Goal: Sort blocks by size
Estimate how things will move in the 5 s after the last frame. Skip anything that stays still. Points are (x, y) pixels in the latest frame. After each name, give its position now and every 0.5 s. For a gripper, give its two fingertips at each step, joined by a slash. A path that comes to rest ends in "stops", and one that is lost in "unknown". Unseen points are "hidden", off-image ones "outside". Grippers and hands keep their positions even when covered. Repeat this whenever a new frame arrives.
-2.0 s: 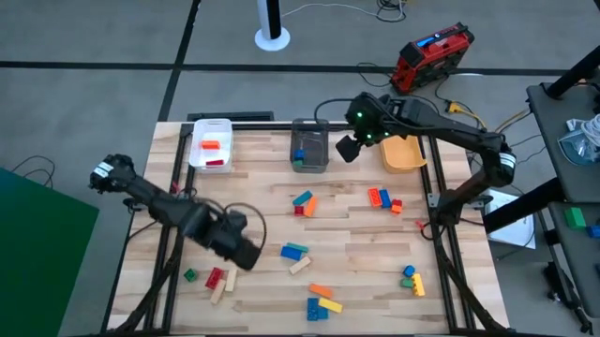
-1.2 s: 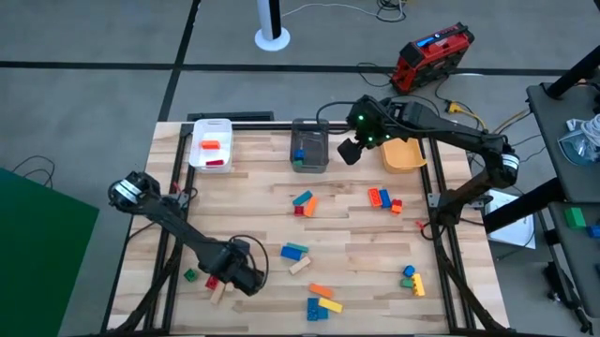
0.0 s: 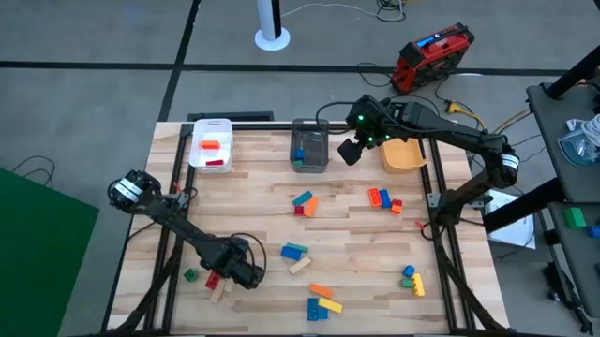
plain wooden block: (231, 279) hidden hidden hidden hidden (294, 159) (324, 148) (354, 137) (383, 126) (388, 140) (391, 149)
left gripper: (235, 279)/(227, 277) (245, 231)/(238, 235) (285, 180)/(284, 183) (287, 172)/(287, 179) (289, 164)/(291, 175) (292, 155)/(294, 170) (287, 156)/(291, 171) (282, 157)/(287, 171) (277, 158)/(284, 171) (267, 179)/(274, 192) (251, 206)/(250, 216)
right gripper: (359, 139)/(370, 151) (346, 147)/(339, 162) (310, 168)/(309, 186) (305, 164)/(304, 179) (299, 160)/(299, 173) (293, 155)/(294, 166) (323, 145)/(325, 154) (352, 135)/(356, 143) (382, 124)/(386, 131) (382, 129)/(390, 139) (381, 132)/(392, 144)

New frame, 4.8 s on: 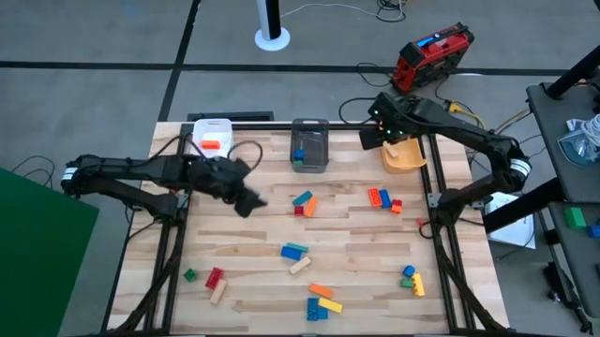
long red brick: (214, 278) (214, 278) (214, 278) (214, 278) (214, 278) (214, 280) (214, 281) hidden hidden hidden (205, 143)
left gripper: (261, 192)/(267, 204) (237, 227)/(225, 235) (231, 249)/(217, 251) (224, 271)/(209, 268) (222, 280)/(207, 273) (220, 282)/(209, 275) (219, 283)/(210, 275) (224, 267)/(215, 262) (235, 222)/(228, 223) (230, 157)/(231, 165) (207, 132)/(212, 140)

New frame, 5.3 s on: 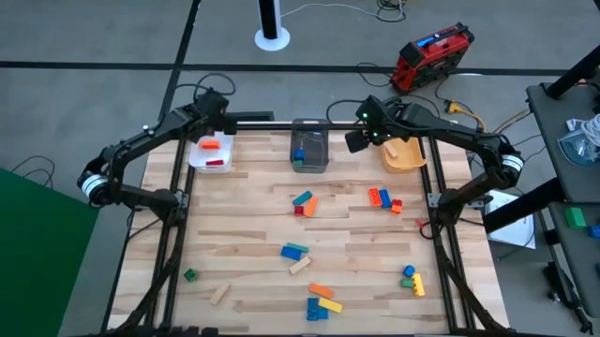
left gripper: (207, 128)/(212, 137) (207, 127)/(216, 140) (227, 142)/(229, 157) (256, 177)/(257, 192) (270, 187)/(275, 201) (276, 182)/(282, 195) stops
right gripper: (371, 135)/(381, 146) (370, 135)/(380, 146) (364, 143)/(373, 157) (358, 164)/(364, 178) (342, 200)/(346, 215) (326, 229)/(327, 245) (311, 236)/(310, 252) (305, 239)/(303, 253) (301, 240)/(300, 252) stops

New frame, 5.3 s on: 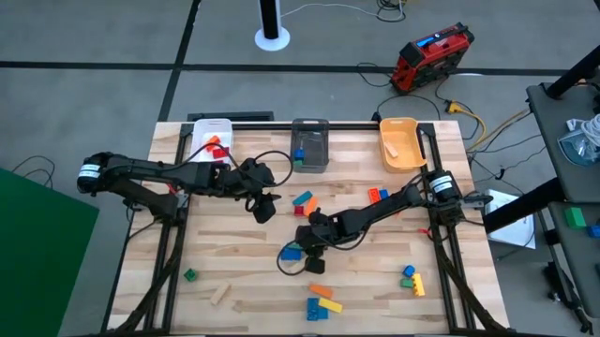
long green block: (298, 246) (300, 227) hidden hidden hidden (396, 148) (399, 147) (401, 147) hidden hidden hidden
left gripper: (276, 183)/(281, 197) (276, 176)/(282, 189) (278, 156)/(283, 170) (276, 151)/(281, 167) (274, 145)/(281, 159) (272, 138)/(281, 151) (279, 151)/(286, 164) (287, 167)/(292, 180) (298, 190)/(298, 203) (297, 199)/(296, 212) (297, 201)/(295, 214)
right gripper: (300, 242)/(298, 250) (304, 224)/(302, 231) (347, 159)/(349, 165) (384, 141)/(388, 146) (393, 140)/(399, 144) (392, 139)/(405, 143) (389, 139)/(401, 146) (388, 139)/(399, 150) (394, 142)/(400, 156) stops

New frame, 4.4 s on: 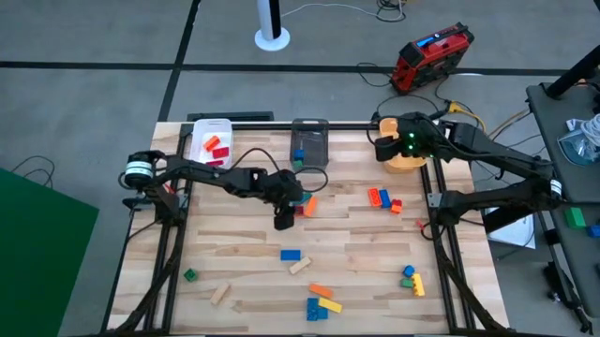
small red brick: (299, 211) (299, 211) (299, 211) (298, 213) (298, 215) (297, 214) (296, 215) (296, 216) (296, 217) (297, 214) (303, 197)
left gripper: (297, 198)/(296, 212) (297, 200)/(295, 213) (297, 202)/(295, 215) (300, 203)/(296, 218) (301, 206)/(296, 222) (299, 207)/(294, 221) (298, 208)/(294, 221) (298, 210)/(295, 222) (297, 212)/(296, 223) (297, 209)/(297, 219) (302, 192)/(303, 203)
right gripper: (399, 142)/(405, 156) (396, 143)/(402, 157) (394, 143)/(400, 157) (394, 143)/(400, 157) (394, 143)/(400, 157) (394, 143)/(400, 157) (394, 143)/(400, 157) (394, 143)/(400, 157) (394, 143)/(400, 157) (394, 143)/(400, 157) (364, 151)/(370, 162)

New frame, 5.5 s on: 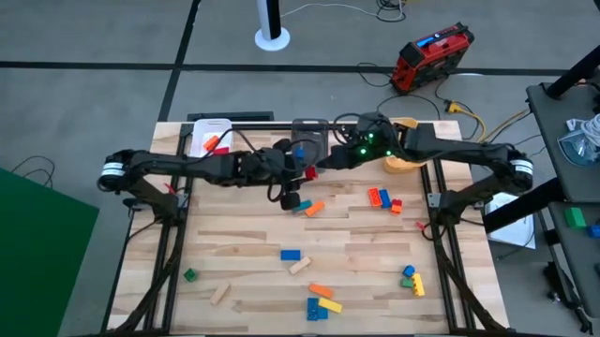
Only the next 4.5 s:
small red brick: (310, 172) (315, 168) (318, 155) (322, 142) (315, 152) (309, 159) stops
left gripper: (308, 168)/(310, 179) (313, 163)/(315, 176) (307, 158)/(308, 173) (300, 154)/(302, 169) (288, 162)/(288, 179) (280, 172)/(279, 189) (285, 183)/(286, 200) (292, 194)/(294, 210) (297, 198)/(301, 212) (299, 199)/(303, 213)
right gripper: (315, 164)/(321, 169) (312, 166)/(316, 172) (315, 153)/(319, 160) (318, 139)/(322, 147) (306, 132)/(315, 142) (304, 127)/(316, 139) (335, 129)/(347, 140) (361, 132)/(371, 144) (361, 139)/(372, 150) (362, 142)/(372, 154)

